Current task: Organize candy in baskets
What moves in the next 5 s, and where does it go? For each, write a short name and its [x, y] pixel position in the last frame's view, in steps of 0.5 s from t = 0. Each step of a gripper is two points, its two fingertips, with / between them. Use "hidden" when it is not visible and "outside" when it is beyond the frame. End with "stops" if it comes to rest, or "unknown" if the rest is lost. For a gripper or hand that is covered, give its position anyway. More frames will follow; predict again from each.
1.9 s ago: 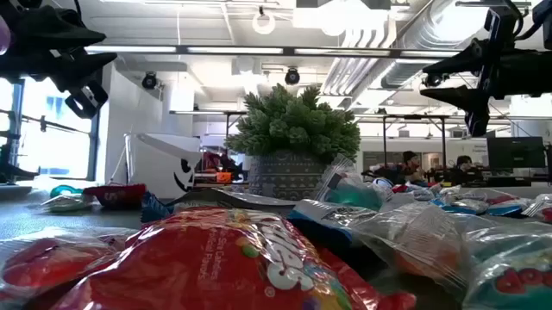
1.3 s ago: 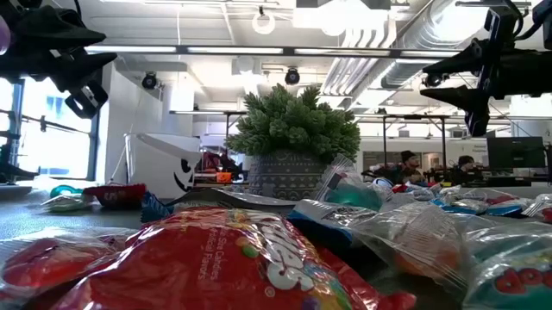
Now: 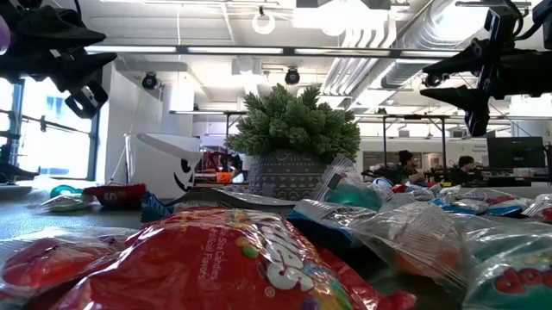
left gripper: [117, 55]/[107, 36] [117, 55]/[107, 36] [119, 56]/[109, 37] [123, 57]/[113, 38] [119, 55]/[108, 37] [103, 32]/[85, 13] [84, 32]/[83, 8] [74, 20]/[78, 4] outside outside [66, 46]/[62, 41]

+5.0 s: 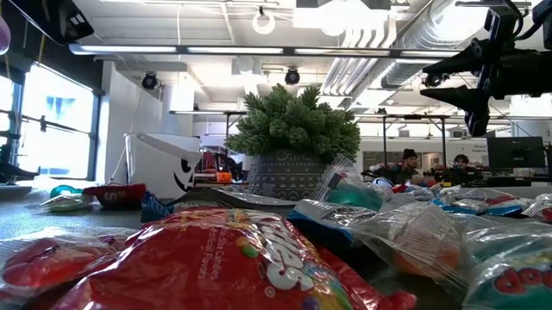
red candy packet: [117, 194] [117, 194] [117, 194] [117, 194] [116, 193] [114, 190] [125, 178] [154, 126] [177, 82] hidden hidden
teal candy in clear wrapper: [66, 192] [66, 192] [66, 192] [65, 192] [63, 192] [62, 192] [57, 193] stops
left gripper: [66, 46]/[62, 41] [113, 87]/[113, 83] [143, 131]/[143, 128] [133, 172]/[126, 169] [119, 194]/[116, 189] [120, 195]/[118, 191] [122, 181]/[120, 177] [147, 126]/[144, 123] [173, 82]/[168, 81] [173, 110]/[166, 109] [178, 107]/[170, 110]

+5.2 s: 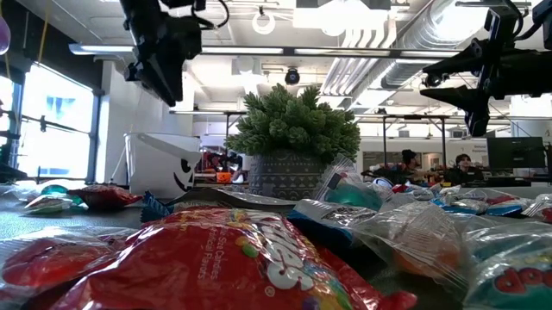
red candy packet: [104, 197] [104, 197] [104, 197] [105, 197] [109, 196] [117, 189] [126, 168] [146, 89] [158, 65] hidden hidden
left gripper: [180, 102]/[172, 107] [159, 124]/[150, 128] [131, 172]/[121, 169] [128, 182]/[116, 176] [129, 205]/[117, 197] [139, 198]/[128, 191] [143, 173]/[133, 167] [154, 89]/[146, 87] [162, 70]/[156, 69] [165, 103]/[158, 103] [163, 106]/[154, 107]

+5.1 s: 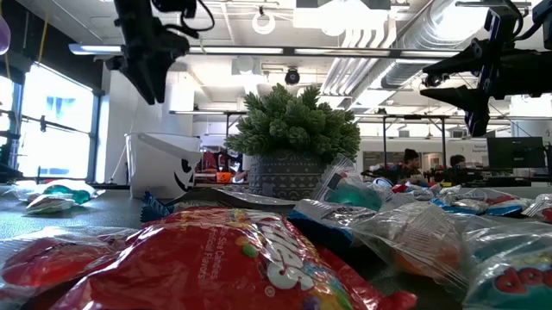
red candy in clear wrapper: [59, 189] [59, 189] [59, 189] [62, 189] [69, 188] [76, 185] [86, 134] hidden hidden hidden hidden
left gripper: [161, 103]/[152, 105] [101, 104]/[93, 105] [50, 148]/[55, 144] [40, 187]/[49, 182] [43, 199]/[54, 193] [50, 196]/[58, 191] [64, 145]/[69, 142] outside outside outside outside

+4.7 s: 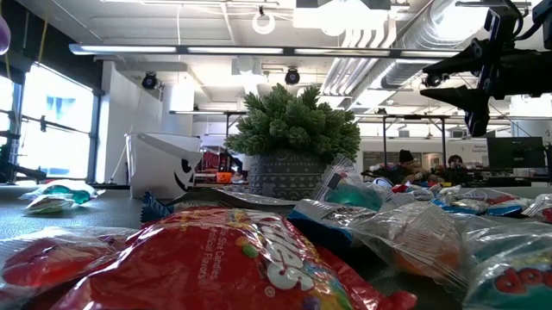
teal candy in clear wrapper: [62, 193] [62, 193] [62, 193] [62, 193] [63, 193] [64, 193] [72, 191] [95, 152] [89, 71] hidden hidden
left gripper: outside outside [122, 73]/[130, 65] [108, 123]/[104, 118] [96, 164]/[84, 159] [84, 189]/[73, 183] [82, 201]/[74, 194] [100, 158]/[97, 154] [102, 77]/[100, 74] outside outside

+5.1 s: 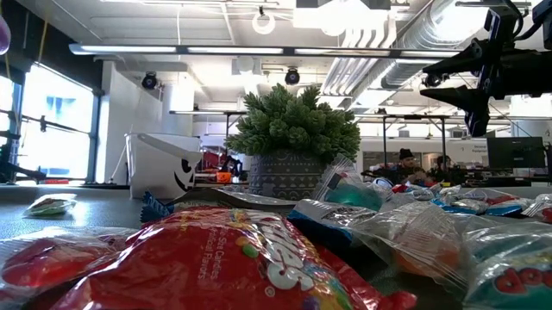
left gripper: outside outside outside outside outside outside outside outside [99, 105]/[112, 100] [74, 149]/[105, 145] [49, 171]/[85, 168]

